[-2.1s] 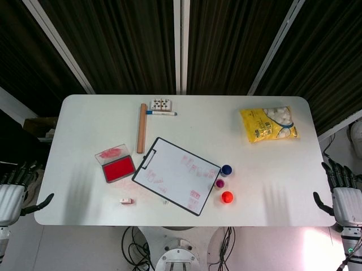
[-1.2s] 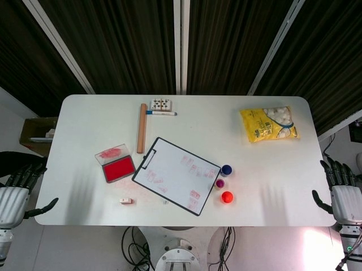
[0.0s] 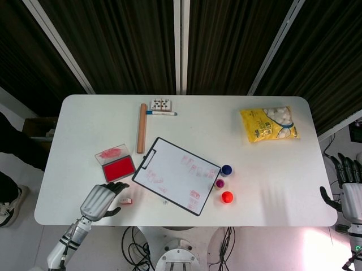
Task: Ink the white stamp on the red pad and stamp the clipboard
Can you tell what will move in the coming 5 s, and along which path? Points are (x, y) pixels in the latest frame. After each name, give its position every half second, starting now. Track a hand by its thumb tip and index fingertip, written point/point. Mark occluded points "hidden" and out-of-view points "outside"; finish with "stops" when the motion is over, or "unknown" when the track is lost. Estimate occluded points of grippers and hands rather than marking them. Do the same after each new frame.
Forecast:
white stamp: (126, 201) (126, 201) (126, 199) (126, 197) (127, 198) (127, 198) (127, 198) (126, 197) (123, 190) (119, 174) (117, 167)
left robot hand: (120, 208)/(128, 186) (123, 205)/(131, 184) (124, 201)/(130, 183) (124, 199)/(130, 185) (126, 200)/(130, 192) (125, 200)/(128, 194) (126, 201)/(129, 194) (126, 200)/(129, 194) (125, 192)/(126, 186) (120, 177)/(120, 171) (118, 169)/(115, 163)
human hand: outside (9, 137)/(18, 133) outside outside (9, 140)/(19, 138) (4, 143)/(14, 141) (14, 131)/(23, 132) (19, 129)/(27, 130) outside outside outside

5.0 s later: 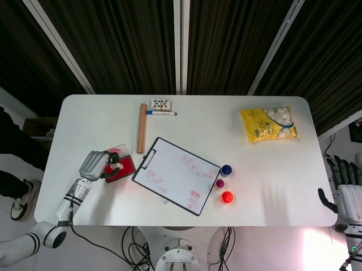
white stamp: (117, 167) (118, 166) (118, 167) (122, 167) (143, 169) (159, 163) (162, 160) (162, 159) (162, 159) (163, 157) (151, 162)
left robot hand: (118, 169)/(115, 163) (119, 168)/(117, 163) (120, 169)/(117, 163) (123, 170)/(121, 164) (143, 171)/(144, 165) (161, 166)/(162, 159) (164, 162)/(165, 156) (164, 162)/(165, 155) (164, 162)/(165, 155) (164, 160)/(165, 154) (152, 165)/(152, 158)

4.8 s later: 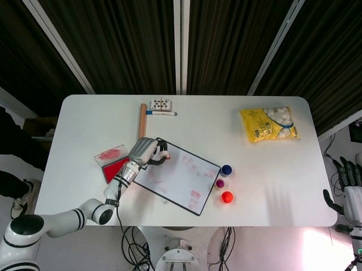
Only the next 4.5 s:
white stamp: (164, 155) (131, 173) (113, 184) (117, 186) stops
left robot hand: (165, 158)/(166, 150) (132, 176)/(130, 169) (115, 188)/(112, 181) (119, 188)/(117, 182) (120, 188)/(119, 181) (120, 188)/(119, 182) (119, 189)/(119, 182) (118, 191)/(120, 181) (111, 191)/(114, 177) (65, 188)/(59, 166)
right robot hand: (325, 190)/(333, 160) (321, 190)/(329, 160) (318, 190)/(325, 160) (319, 190)/(326, 160) (320, 190)/(328, 160) (319, 190)/(327, 160) (319, 190)/(326, 160) (319, 190)/(327, 160) (322, 189)/(330, 159) (326, 194)/(333, 164)

